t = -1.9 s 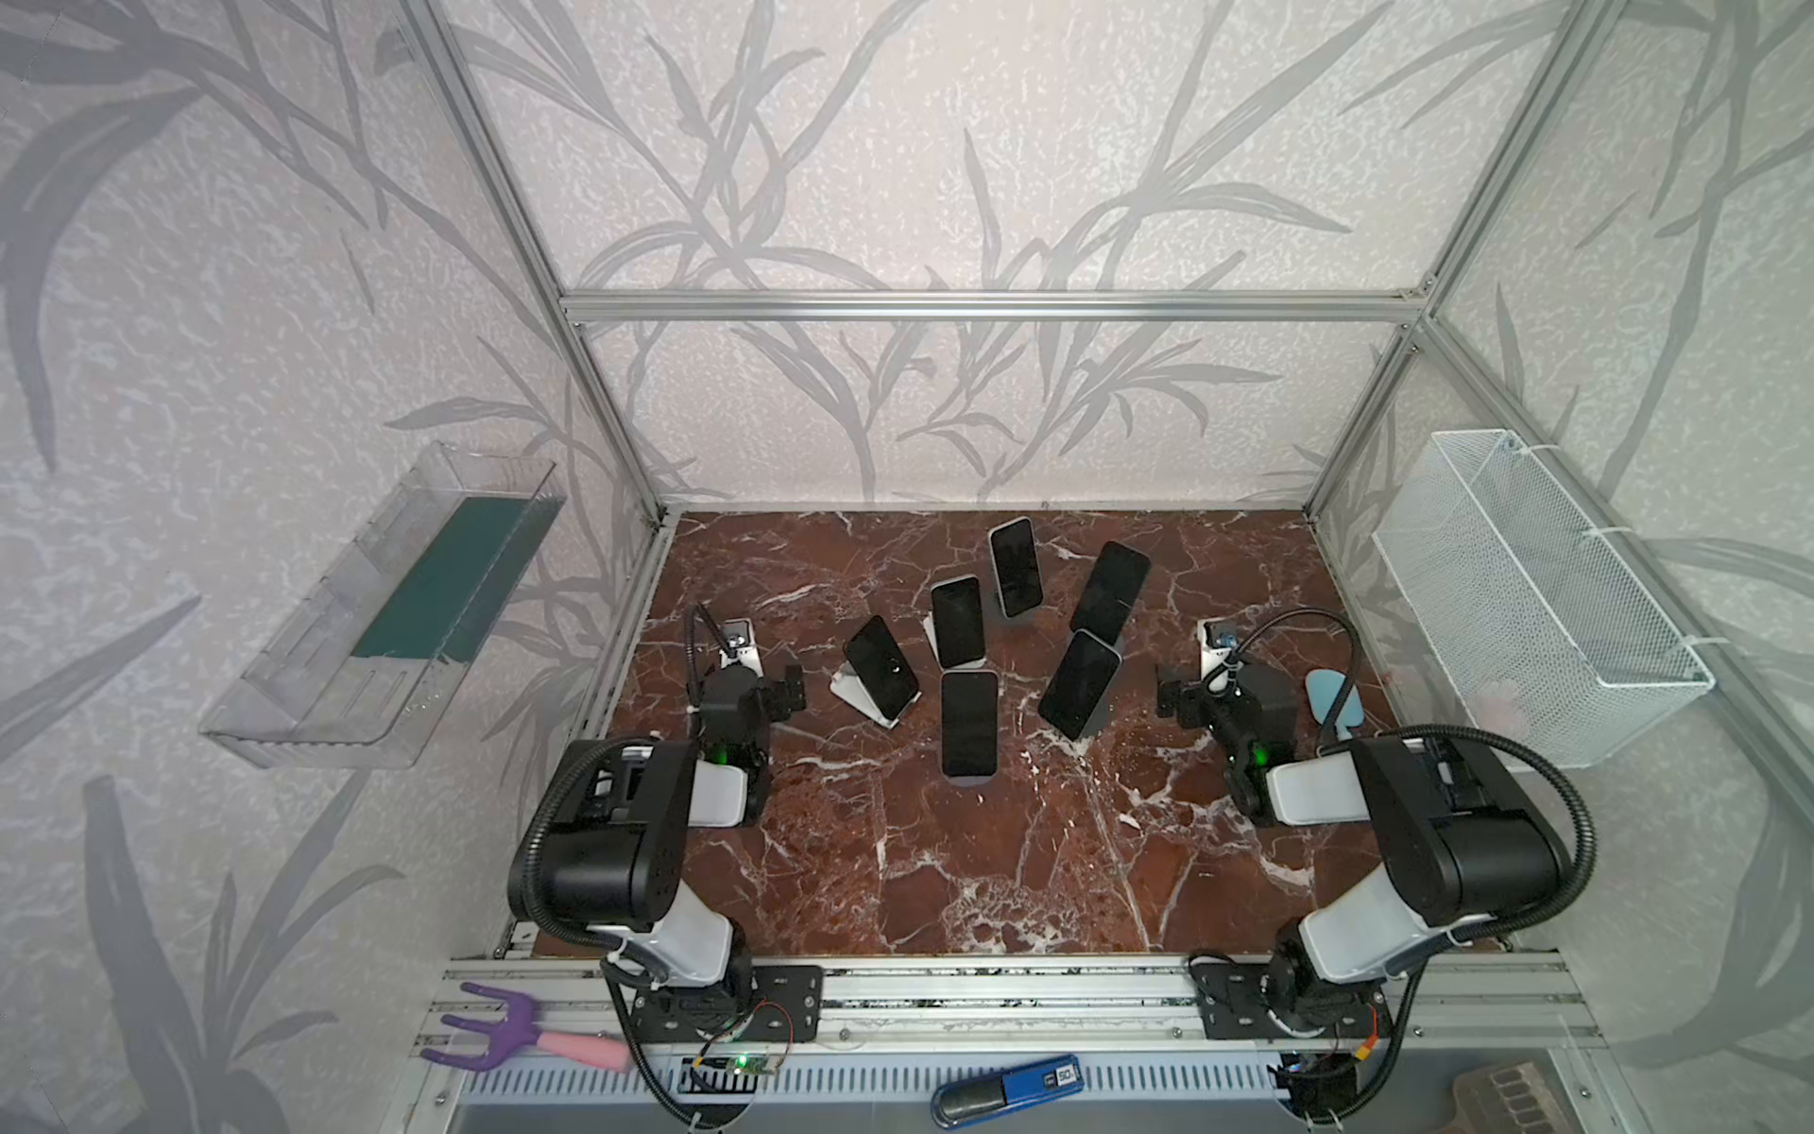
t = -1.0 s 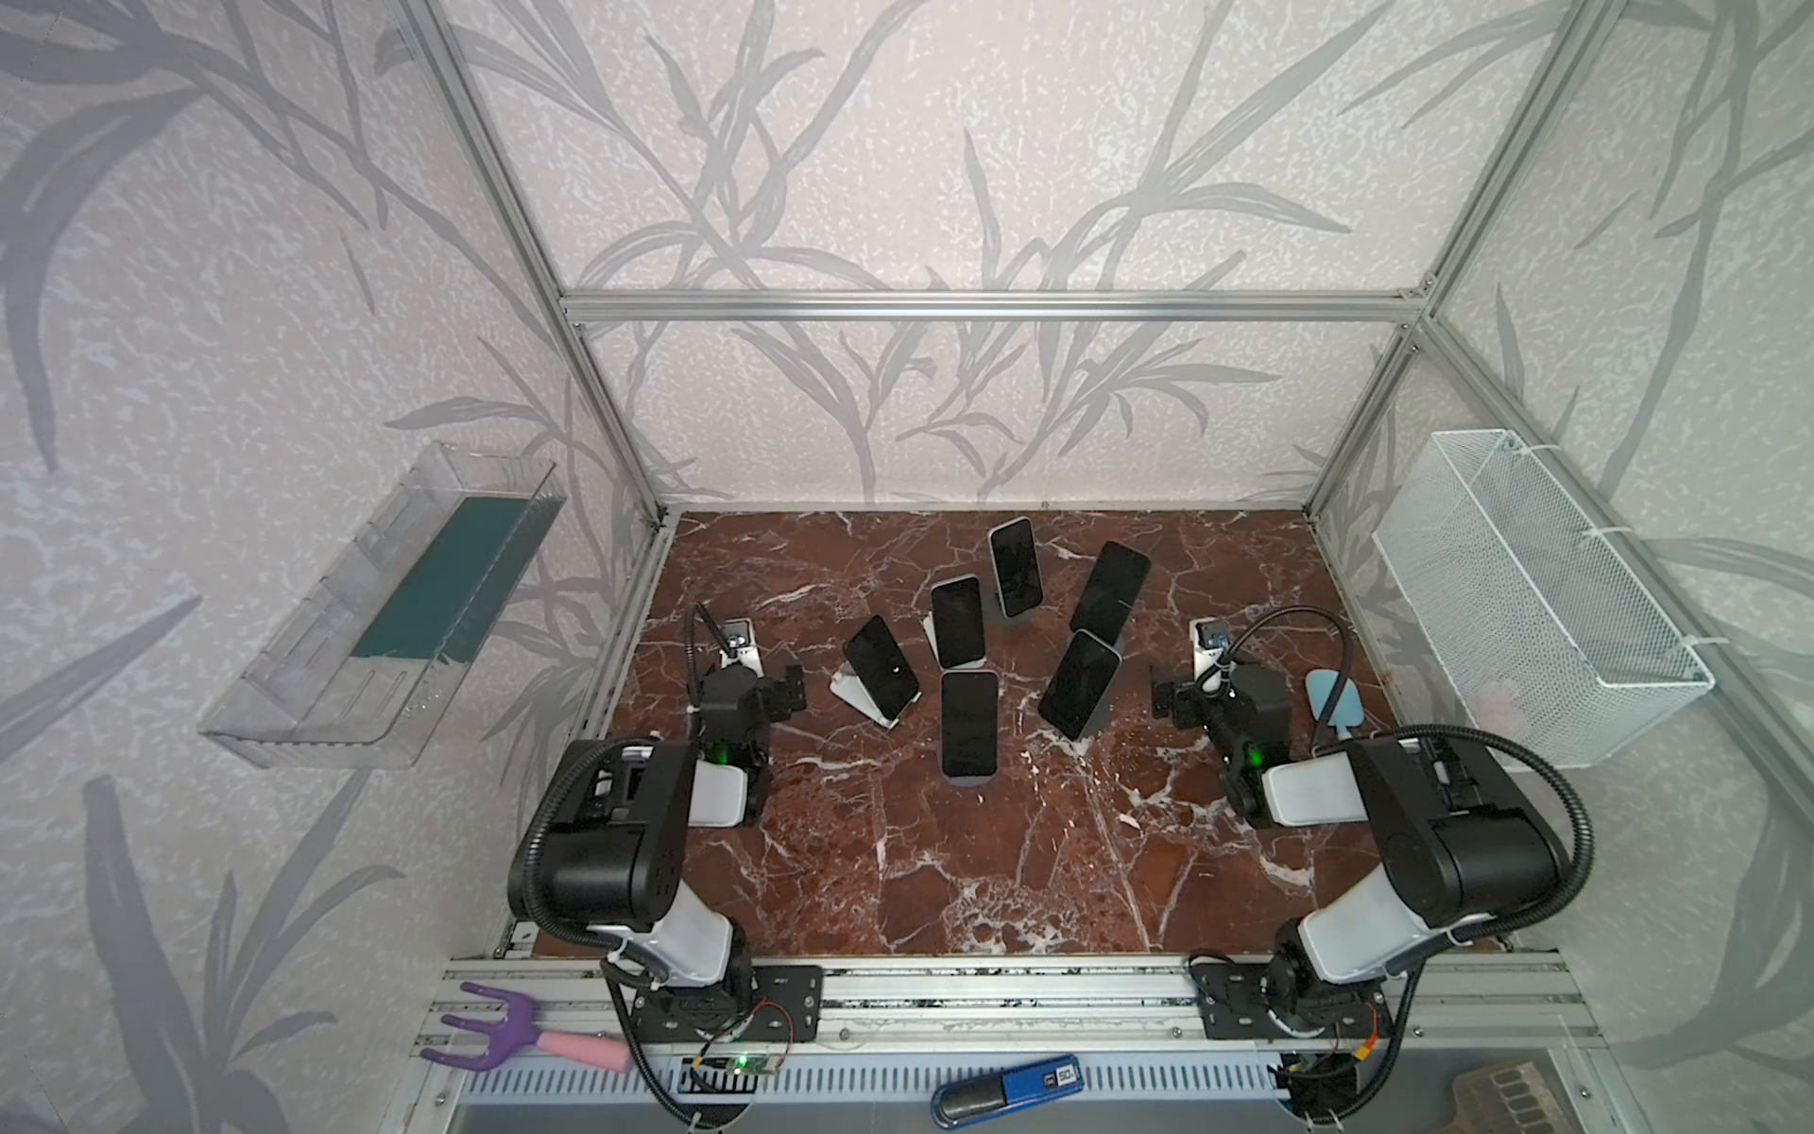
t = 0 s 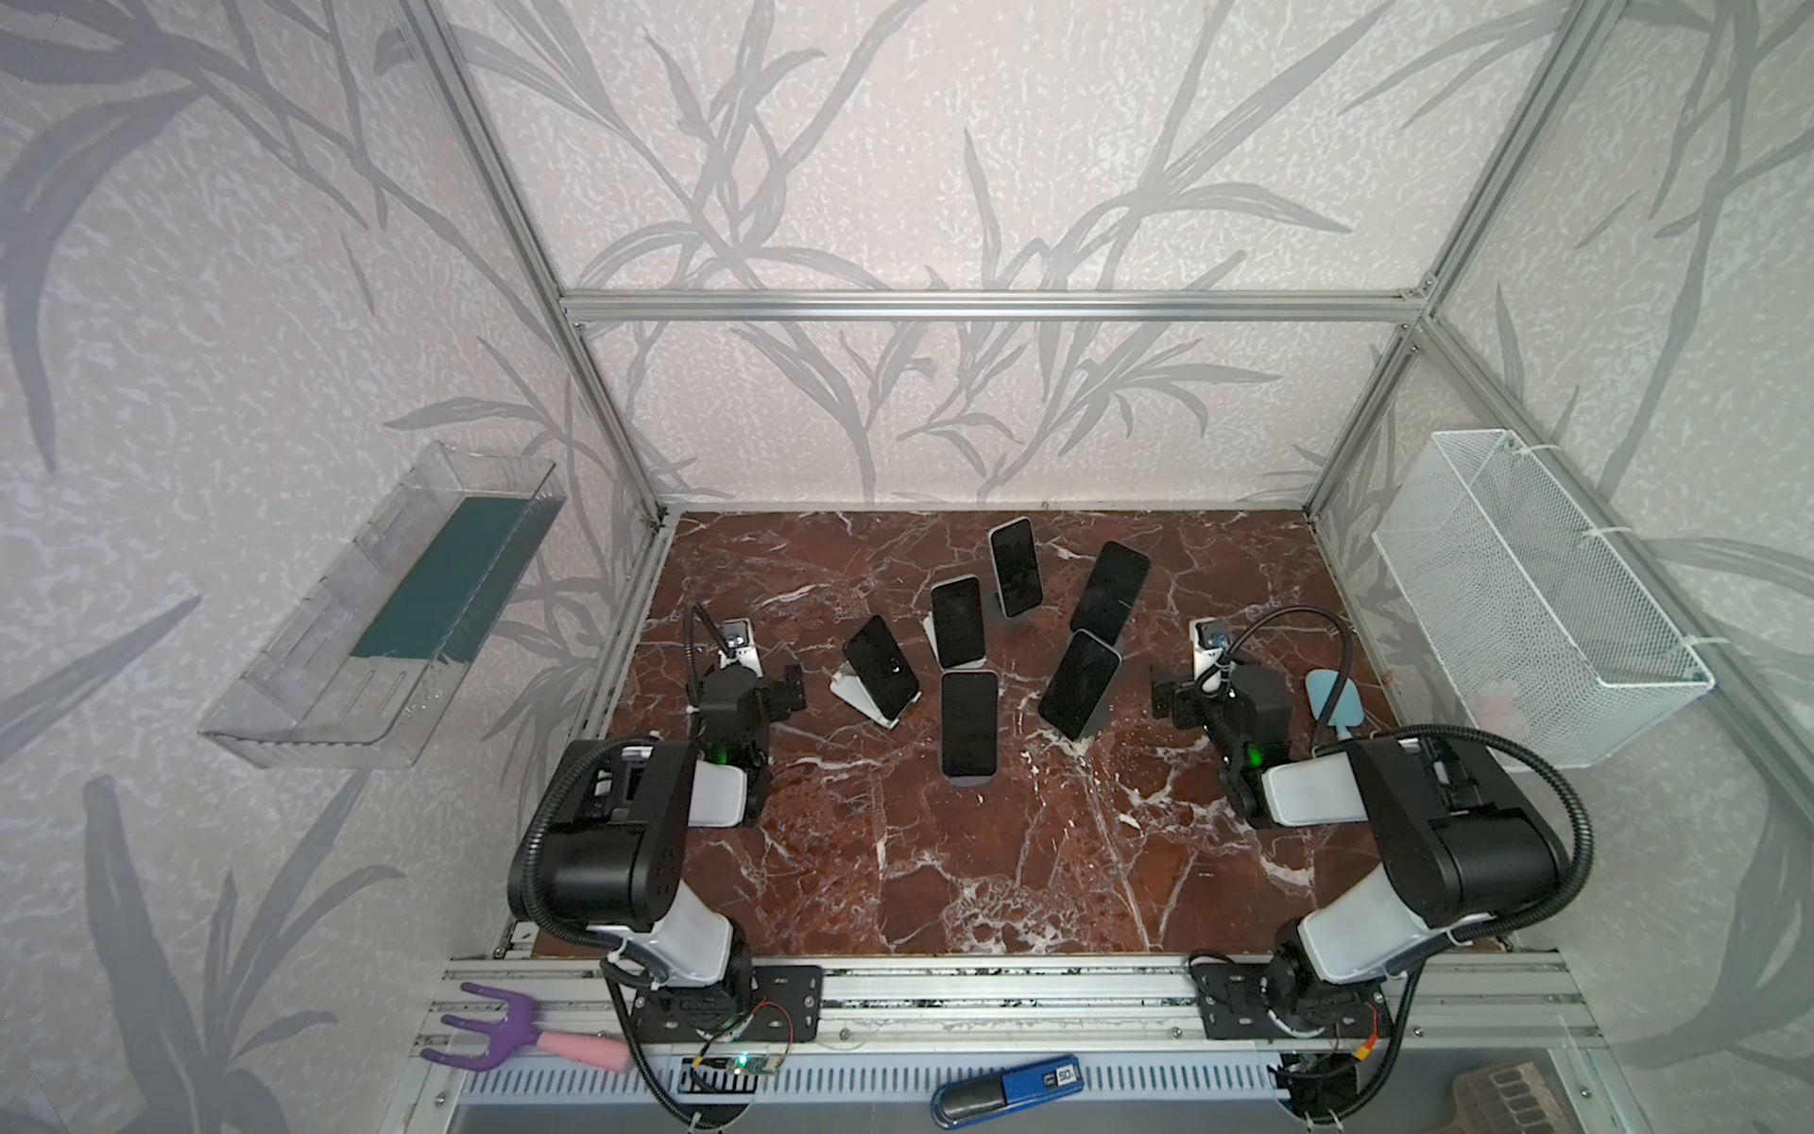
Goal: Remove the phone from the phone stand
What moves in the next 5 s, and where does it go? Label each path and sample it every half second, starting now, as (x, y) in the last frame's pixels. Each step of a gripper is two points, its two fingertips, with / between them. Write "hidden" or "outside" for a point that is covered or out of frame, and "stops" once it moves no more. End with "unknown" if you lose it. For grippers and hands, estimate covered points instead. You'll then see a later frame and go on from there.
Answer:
robot's left gripper: (717, 664)/(784, 657) (712, 664)/(780, 655) (667, 613)/(745, 596) (690, 570)/(756, 541) (712, 561)/(764, 523) (754, 584)/(792, 547) (802, 588)/(838, 557) (829, 590)/(864, 563) (835, 586)/(867, 558) (855, 583)/(885, 558) (860, 582)/(890, 558)
robot's right gripper: (1154, 665)/(1218, 653) (1157, 664)/(1221, 653) (1167, 661)/(1236, 655) (1172, 660)/(1240, 655) (1221, 567)/(1301, 578) (1233, 616)/(1277, 641) (1117, 670)/(1174, 676) (965, 723)/(1041, 707) (935, 696)/(1010, 681) (927, 693)/(998, 681) (925, 698)/(995, 685)

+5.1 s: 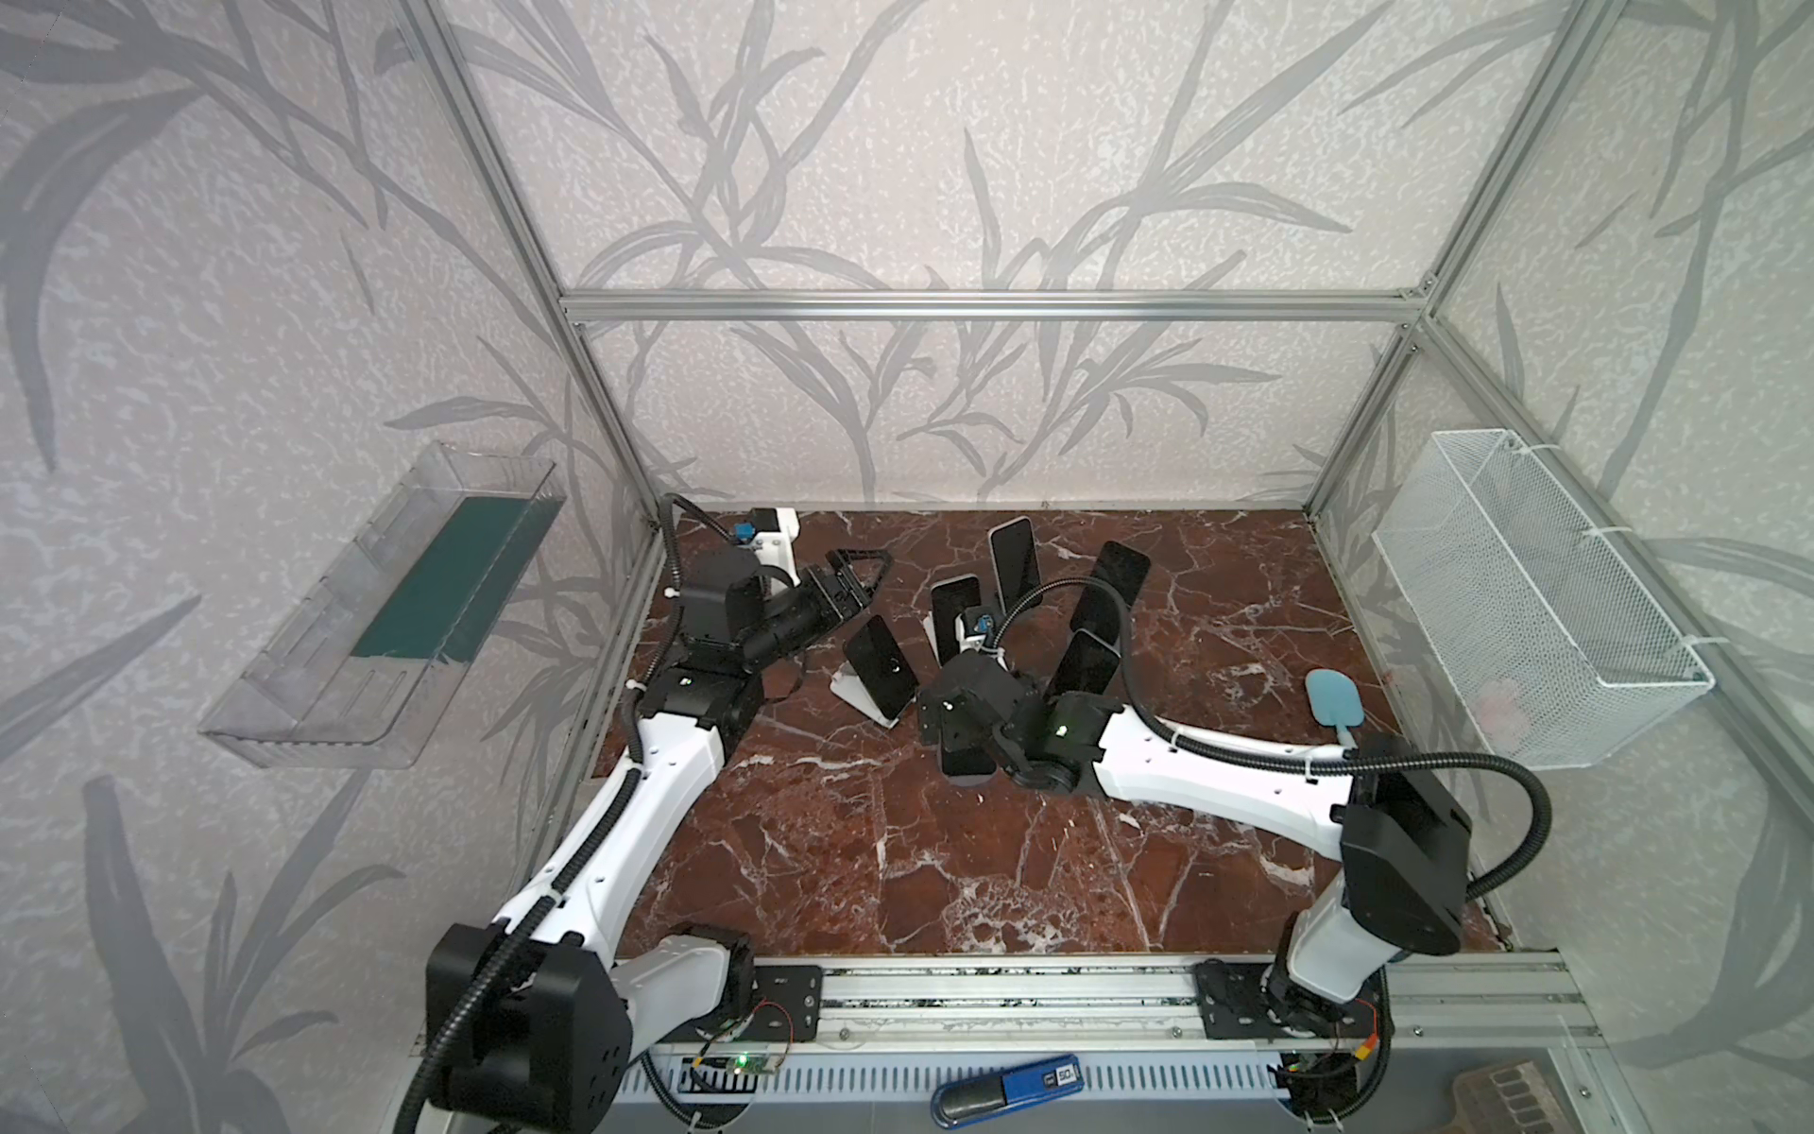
black smartphone: (969, 723) (969, 723) (969, 723) (969, 723) (969, 723) (969, 723) (969, 723) (974, 723) (989, 707) (1053, 683) (1140, 643)
robot's right gripper: (922, 695)/(993, 683) (924, 698)/(993, 688) (927, 702)/(997, 690) (928, 701)/(987, 691) (936, 706)/(993, 693) (932, 696)/(999, 684) (937, 698)/(991, 689) (947, 703)/(997, 692) (955, 681)/(1006, 668) (1018, 653)/(1073, 636) (1127, 601)/(1185, 590)

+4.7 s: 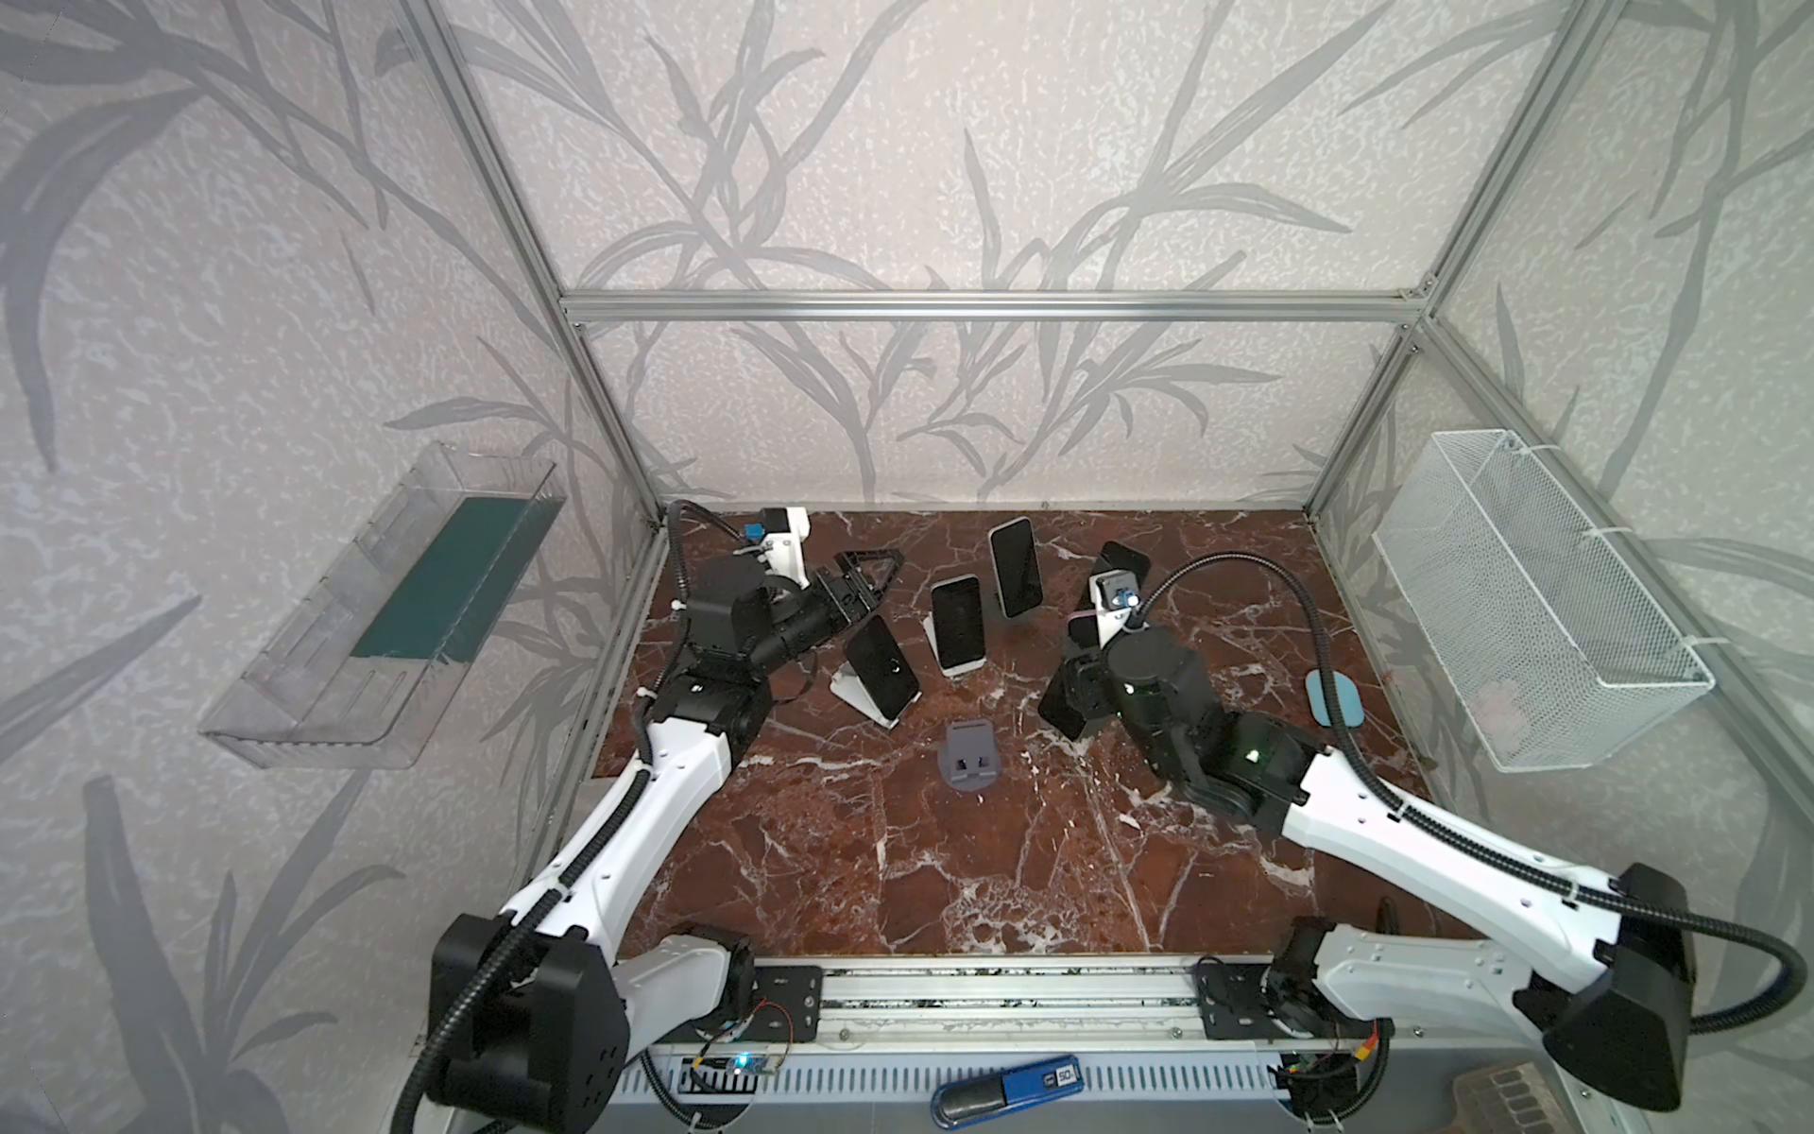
black smartphone: (1091, 666) (1172, 628) (1205, 616) (1200, 628) (1196, 640) (1196, 646) stops
robot's left gripper: (875, 578)/(902, 557) (884, 575)/(909, 557) (900, 585)/(925, 568) (917, 591)/(942, 579) (930, 602)/(952, 587) (935, 599)/(955, 585) (940, 588)/(957, 576) (941, 582)/(956, 570) (938, 587)/(956, 576) (923, 591)/(948, 582) (909, 614)/(949, 604)
robot's right gripper: (1064, 637)/(1120, 621) (1157, 590)/(1215, 583) (1180, 582)/(1231, 577) (1168, 598)/(1214, 589) (1167, 623)/(1209, 616) stops

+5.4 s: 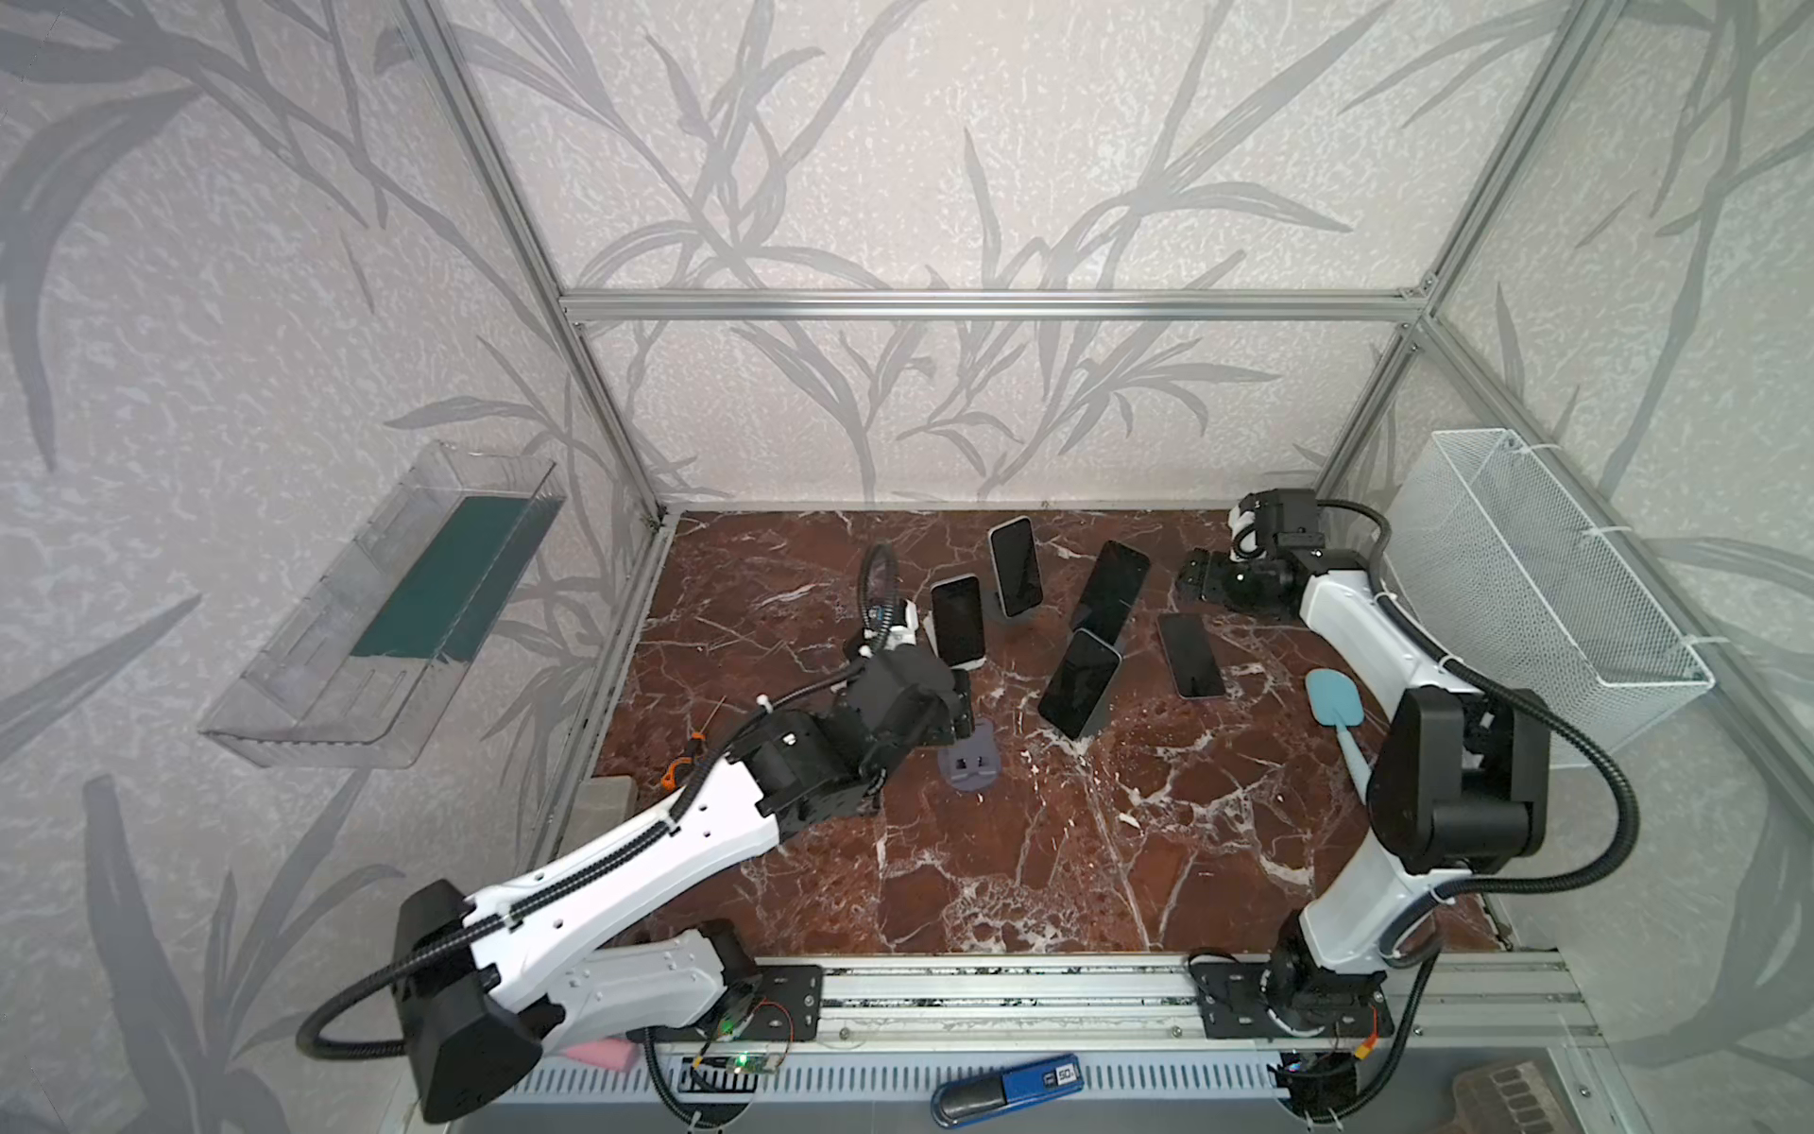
grey-purple phone stand: (969, 754) hidden hidden hidden hidden hidden hidden hidden (748, 573) (753, 598) (760, 586)
robot's left gripper: (905, 682)/(966, 677) (952, 736)/(1023, 736) (949, 744)/(1013, 743) (953, 736)/(997, 734) (952, 734)/(991, 736) (927, 664)/(972, 670) (831, 574)/(879, 574) (753, 551)/(796, 538) (707, 555)/(744, 537) (725, 588)/(757, 573) (735, 571)/(768, 560)

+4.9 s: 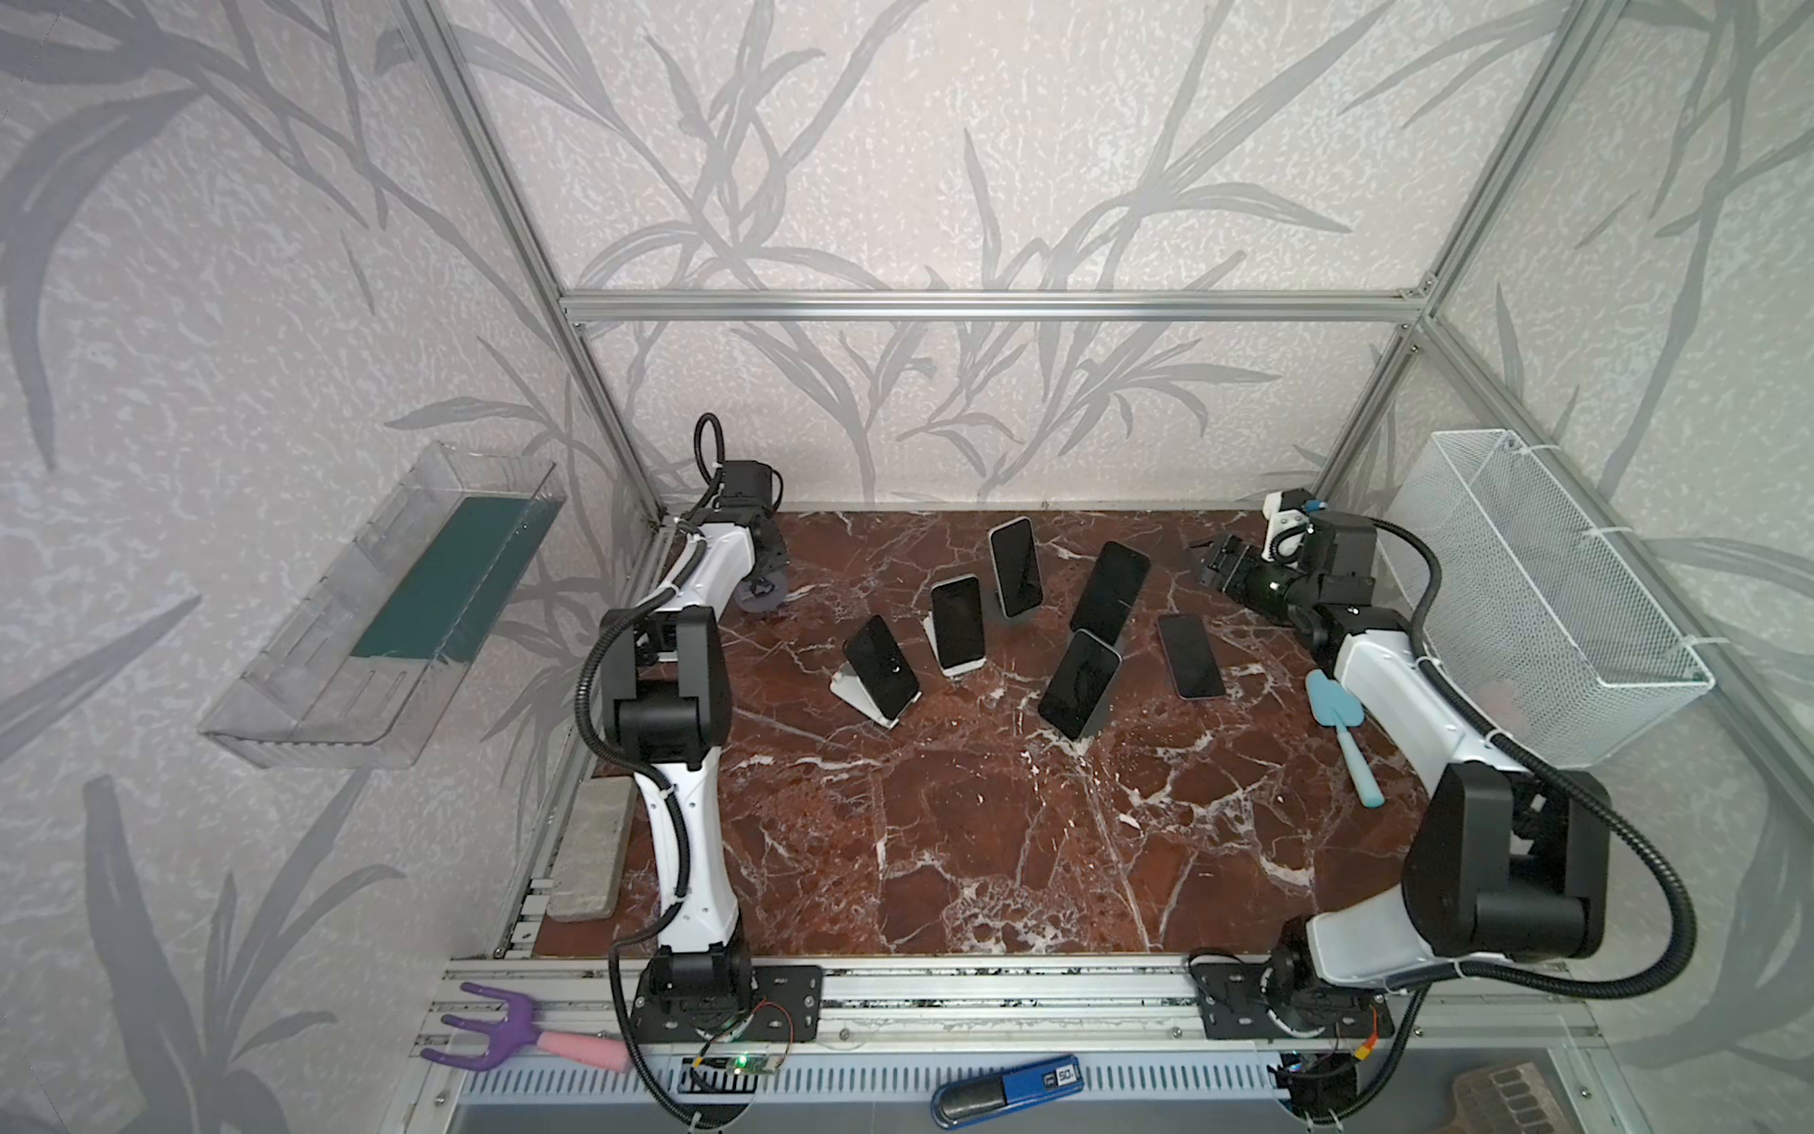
robot's left gripper: (734, 567)/(766, 556) (732, 586)/(773, 572) (707, 537)/(764, 514) (771, 525)/(827, 503) (930, 542)/(990, 555) (982, 582)/(1041, 605) (1015, 631)/(1070, 646) (1049, 688)/(1102, 721) (1049, 670)/(1104, 705) stops
robot's right gripper: (1185, 547)/(1224, 568) (1177, 551)/(1214, 571) (1167, 544)/(1200, 566) (1150, 587)/(1197, 597) (1190, 622)/(1250, 634) (1184, 649)/(1243, 660) (1184, 661)/(1249, 671) (1165, 633)/(1227, 642) (1180, 638)/(1241, 648) stops

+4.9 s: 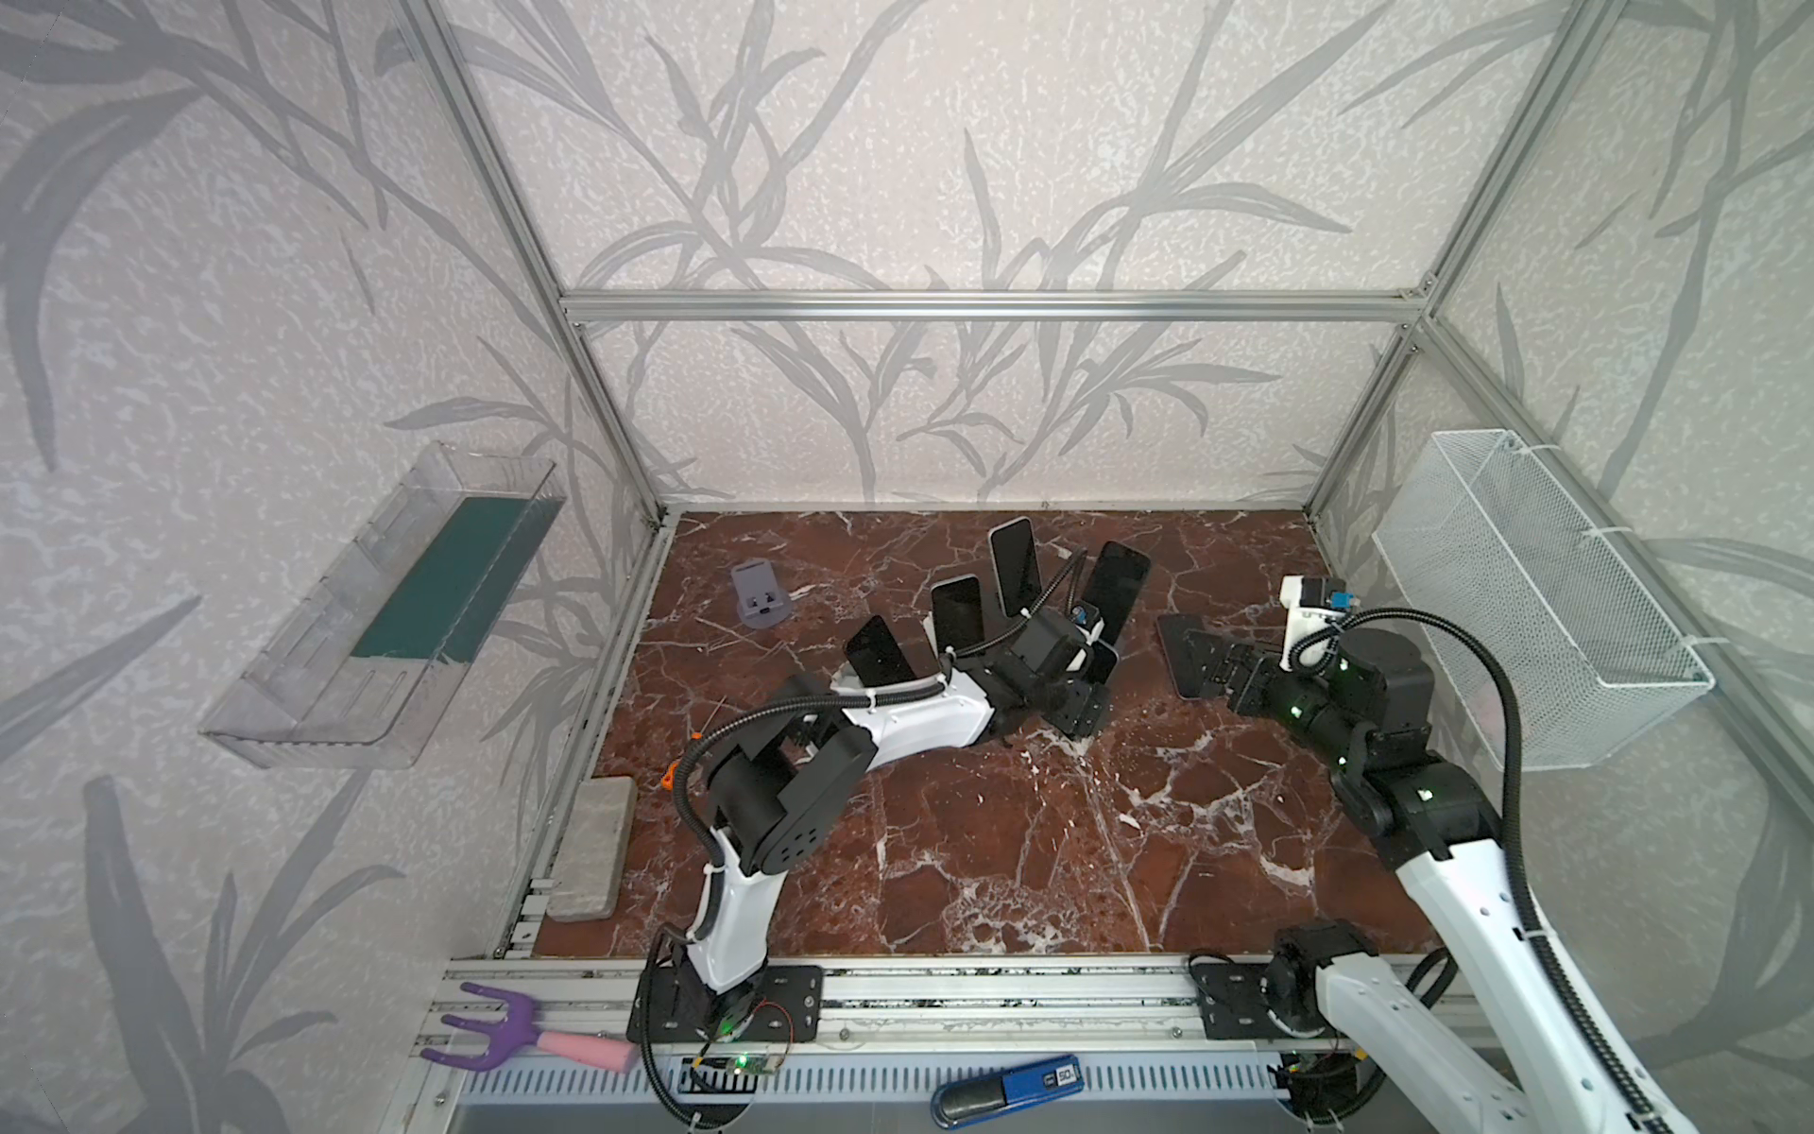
black smartphone: (1077, 683) (1077, 680) (1068, 669) (1061, 648) (1144, 693) (1169, 710) (1158, 716) (1151, 724) (1153, 726) stops
robot's left gripper: (1057, 670)/(1104, 699) (1068, 668)/(1108, 692) (1050, 657)/(1090, 682) (1028, 633)/(1074, 653) (1115, 674)/(1171, 687) (1154, 687)/(1209, 692) (1127, 693)/(1177, 695) (1126, 705)/(1175, 704) (1129, 711)/(1177, 709) (1129, 712)/(1177, 710) (1119, 729)/(1167, 727)
robot's right gripper: (1185, 635)/(1247, 644) (1187, 633)/(1248, 642) (1180, 633)/(1240, 642) (1178, 633)/(1232, 653) (1272, 572)/(1322, 610) (1315, 571)/(1373, 614) (1296, 605)/(1354, 646) (1293, 620)/(1356, 660) (1278, 636)/(1340, 674) (1271, 637)/(1334, 673) (1263, 633)/(1325, 666)

